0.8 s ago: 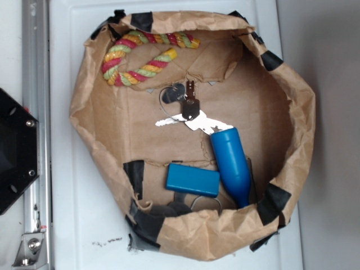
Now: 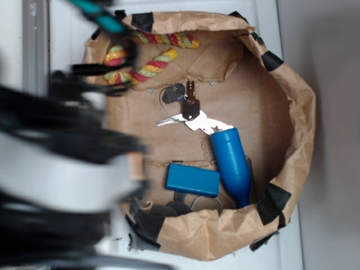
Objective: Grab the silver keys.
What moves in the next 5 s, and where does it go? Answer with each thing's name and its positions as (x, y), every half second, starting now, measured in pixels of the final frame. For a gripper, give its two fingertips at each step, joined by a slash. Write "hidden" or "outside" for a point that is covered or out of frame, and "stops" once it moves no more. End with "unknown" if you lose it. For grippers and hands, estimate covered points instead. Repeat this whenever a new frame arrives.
robot's right gripper: (99, 131)/(102, 213) (166, 98)/(155, 170) (167, 98)/(155, 170) (145, 72)/(103, 122) (139, 70)/(89, 103) (159, 107)/(103, 141) (218, 112)/(165, 140) (209, 110)/(159, 128) (190, 98)/(141, 115) (190, 97)/(141, 115) (192, 99)/(148, 126)

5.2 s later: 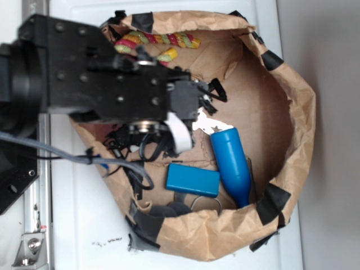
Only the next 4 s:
silver keys on a ring: (190, 110) (190, 110) (190, 110) (190, 110) (193, 110) (199, 110) (207, 114) hidden hidden
robot's right gripper: (192, 105)/(151, 134) (195, 108)/(156, 138) (191, 106)/(153, 136) (186, 91)/(149, 121) (188, 89)/(165, 110) (215, 91)/(206, 100) (200, 91)/(191, 100) (190, 100)/(180, 109) (187, 71)/(176, 82)

